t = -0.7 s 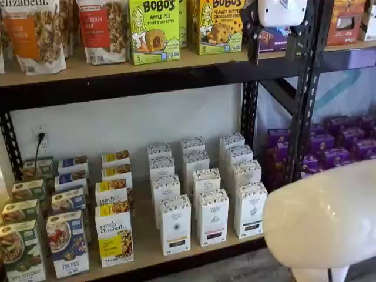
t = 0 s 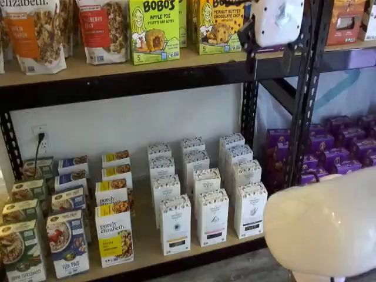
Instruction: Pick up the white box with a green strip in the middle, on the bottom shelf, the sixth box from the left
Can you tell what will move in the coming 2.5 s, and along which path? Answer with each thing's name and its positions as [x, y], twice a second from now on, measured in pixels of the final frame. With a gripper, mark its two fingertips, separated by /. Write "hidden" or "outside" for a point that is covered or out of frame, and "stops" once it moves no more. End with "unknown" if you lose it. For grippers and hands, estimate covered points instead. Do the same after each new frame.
robot gripper: [251, 75]/[286, 72] [251, 115]/[283, 111] [249, 151]/[277, 146] [244, 180]/[267, 176] [242, 189]/[264, 185] [241, 193]/[264, 189]

